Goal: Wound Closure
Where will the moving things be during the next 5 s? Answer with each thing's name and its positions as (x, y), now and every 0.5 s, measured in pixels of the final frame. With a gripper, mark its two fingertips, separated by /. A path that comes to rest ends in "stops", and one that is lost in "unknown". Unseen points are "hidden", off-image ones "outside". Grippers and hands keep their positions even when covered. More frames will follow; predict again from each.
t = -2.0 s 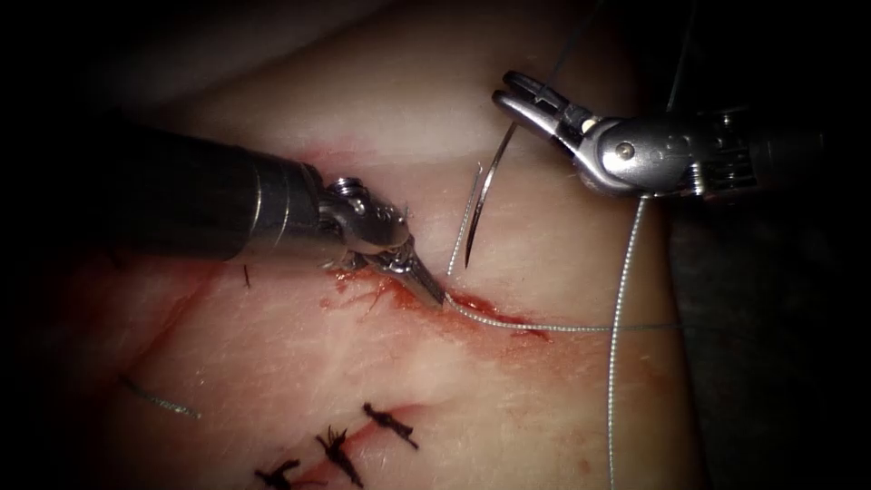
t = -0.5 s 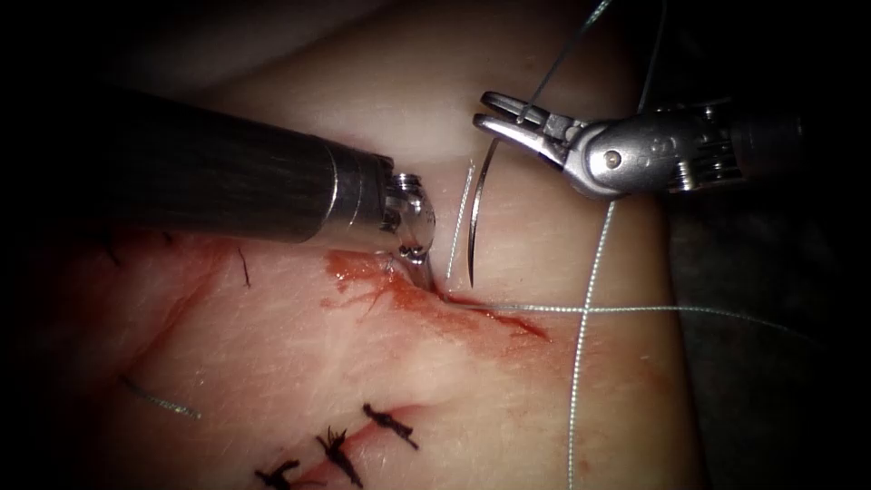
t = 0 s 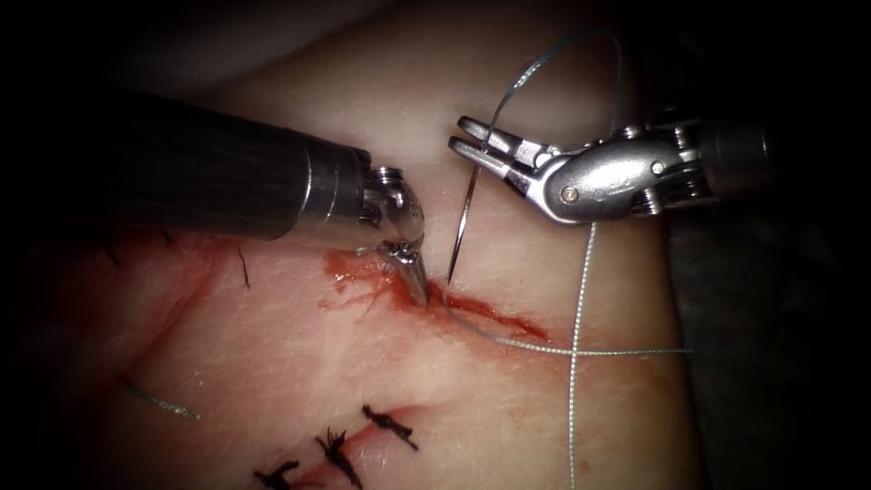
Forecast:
curved suture needle: (470, 195) (471, 195) (472, 192) (465, 206) (460, 218) (455, 229) (452, 235) (451, 229) (452, 228) (456, 226) (459, 223)
pale green suture thread: (578, 252) (574, 245) (576, 242) (568, 250) (565, 251) (568, 247) (569, 246) (572, 241) (575, 240) (581, 236) (587, 233)
left gripper: (421, 305)/(427, 302) (441, 284)/(448, 280) (412, 301)/(419, 297) (417, 302)/(423, 299) (421, 300)/(428, 296) (423, 293)/(430, 289) stops
right gripper: (450, 142)/(460, 121) (450, 143)/(460, 122) (452, 139)/(461, 118) (441, 154)/(449, 133) (433, 164)/(441, 142) (429, 174)/(436, 153) (426, 184)/(434, 162) (429, 175)/(437, 154) (433, 172)/(441, 152) (440, 167)/(450, 147) (448, 162)/(458, 142)

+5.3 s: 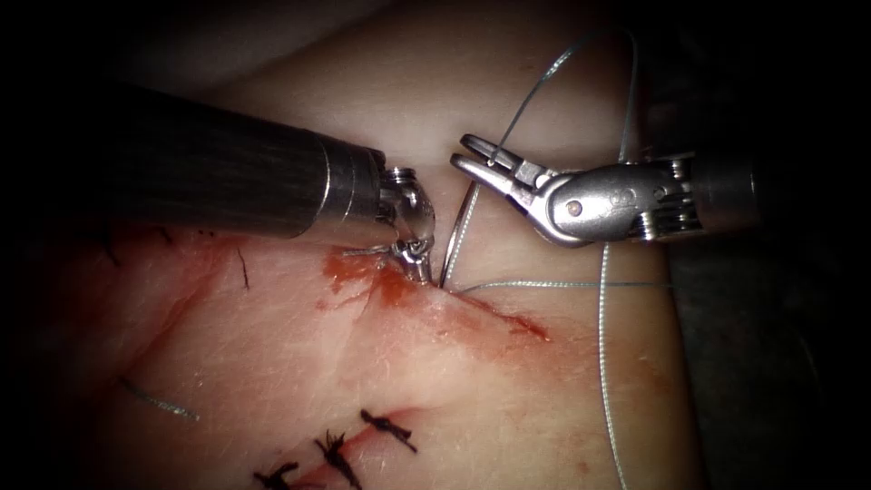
curved suture needle: (461, 222) (461, 225) (466, 215) (470, 206) (472, 197) (472, 193) (465, 198) (465, 196) (467, 190) (464, 192) (453, 209)
right gripper: (452, 159)/(463, 139) (455, 161)/(464, 140) (456, 146)/(467, 126) (458, 132)/(470, 112) (457, 129)/(467, 108) (452, 131)/(461, 111) (443, 139)/(452, 118) (443, 137)/(453, 115) (443, 132)/(453, 110) (439, 136)/(448, 114) (430, 149)/(439, 127)

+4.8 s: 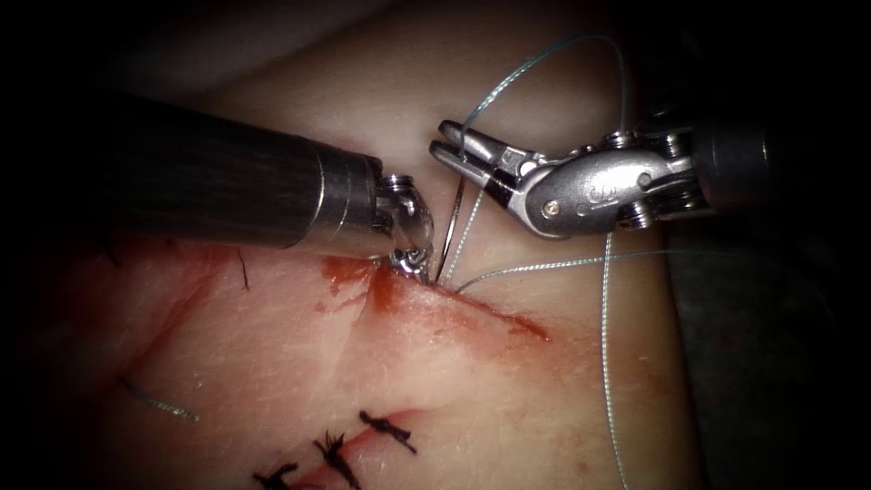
curved suture needle: (455, 207) (450, 217) (448, 230) (449, 233) (450, 235) (452, 238) (461, 223) (467, 213) (466, 213) (462, 225) (458, 242)
pale green suture thread: (585, 227) (583, 232) (583, 238) (586, 241) (591, 243) (594, 244) (596, 236) (597, 233) (600, 232) (601, 241) (602, 252)
right gripper: (431, 147)/(441, 125) (427, 157)/(437, 136) (424, 171)/(435, 150) (427, 173)/(439, 151) (433, 172)/(445, 150) (437, 174)/(448, 151) (446, 156)/(458, 134) (447, 148)/(458, 126) (449, 144)/(461, 123) (447, 156)/(460, 135) (445, 173)/(458, 152)

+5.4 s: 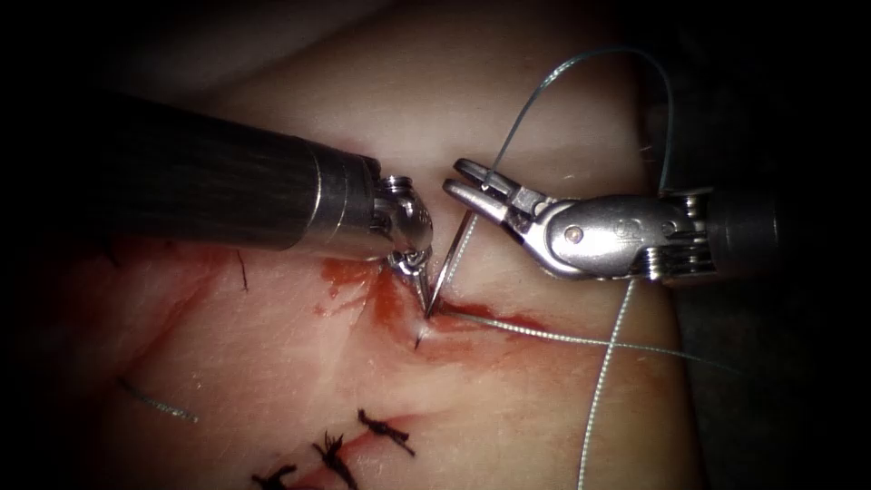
curved suture needle: (455, 255) (456, 259) (458, 264) (455, 274) (451, 277) (452, 273) (441, 258) (412, 224) (382, 191) (335, 107) hidden
pale green suture thread: (603, 261) (600, 265) (597, 268) (584, 266) (575, 272) (576, 278) (575, 275) (571, 266) (567, 257) (538, 240) (480, 255)
left gripper: (421, 304)/(427, 299) (401, 279)/(409, 273) (381, 255)/(390, 247) (335, 304)/(382, 230) (333, 350)/(411, 223) (397, 348)/(445, 270) (437, 308)/(448, 286) (416, 228)/(420, 205) (396, 148)/(392, 124) (337, 33)/(328, 25) outside
right gripper: (444, 186)/(456, 165) (450, 193)/(460, 174) (456, 199)/(464, 183) (450, 210)/(456, 197) (442, 220)/(447, 212) (442, 220)/(446, 215) (440, 220)/(444, 208) (429, 222)/(438, 193) (419, 225)/(432, 178) (372, 286)/(376, 259) (411, 426)/(407, 415)

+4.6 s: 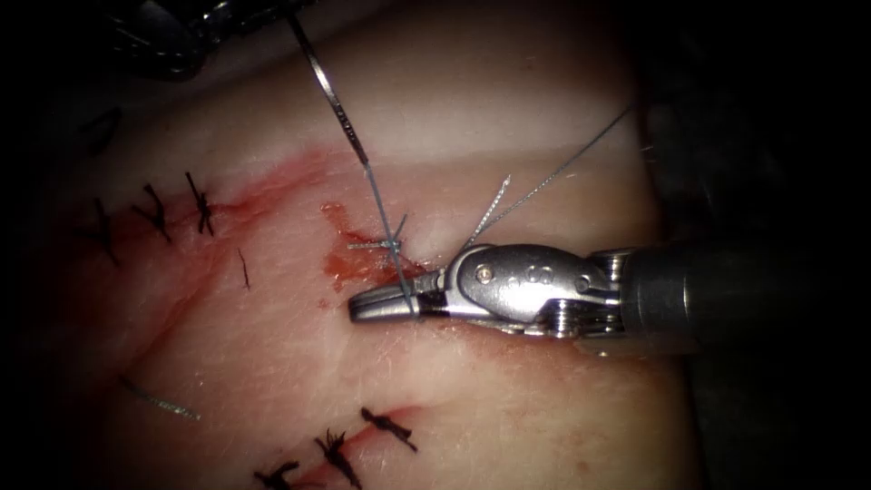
curved suture needle: (320, 75) hidden hidden (231, 57) (240, 82) (246, 98) stops
pale green suture thread: (524, 234) (470, 260) (442, 225) (385, 248) (363, 255) (363, 252) (367, 237) (370, 227) (370, 228) (367, 237) (372, 223)
left gripper: (313, 0)/(305, 0) outside outside (256, 29)/(253, 19) (271, 58)/(269, 48) (280, 78)/(280, 67) stops
right gripper: (351, 316)/(350, 304) (426, 453)/(422, 442) (569, 482)/(565, 472) (535, 372)/(548, 352) (489, 333)/(502, 344) (441, 311)/(446, 345) (425, 311)/(428, 329) (433, 304)/(435, 311) (429, 321)/(430, 278) (418, 331)/(421, 297) (446, 291)/(448, 280)

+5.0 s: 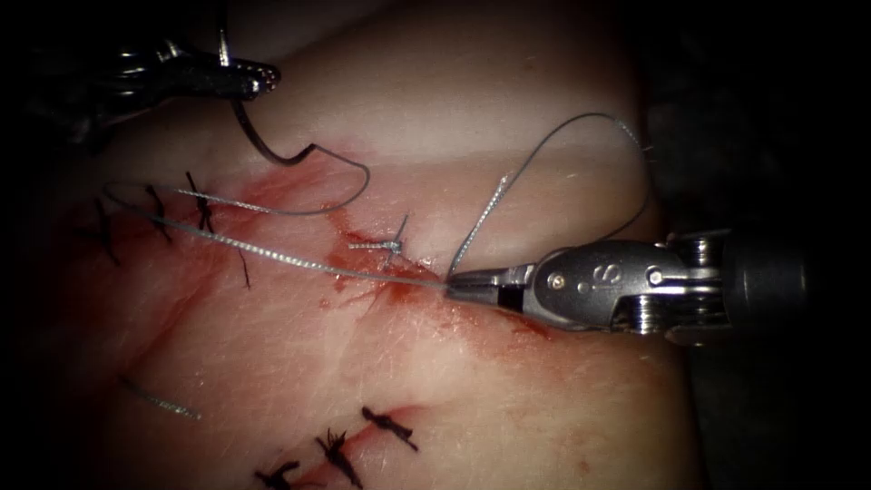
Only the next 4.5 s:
curved suture needle: (244, 99) (240, 97) (240, 105) (246, 109) (248, 109) (251, 112) (253, 116) stops
pale green suture thread: (372, 223) (343, 252) (351, 324) (344, 308) (344, 306) (345, 307) (345, 309) (342, 300) (344, 299) (321, 262)
left gripper: (278, 83)/(278, 72) (272, 82)/(272, 71) (274, 94)/(274, 83) (282, 108)/(283, 95) (283, 108)/(284, 95) (286, 112)/(288, 100) (289, 117)/(291, 104) stops
right gripper: (446, 291)/(448, 280) (446, 310)/(449, 295) outside (491, 453)/(480, 366) (478, 302)/(485, 269) (459, 303)/(466, 291) (440, 304)/(447, 313) (427, 304)/(437, 323) (428, 292)/(446, 327) (427, 288)/(435, 306)

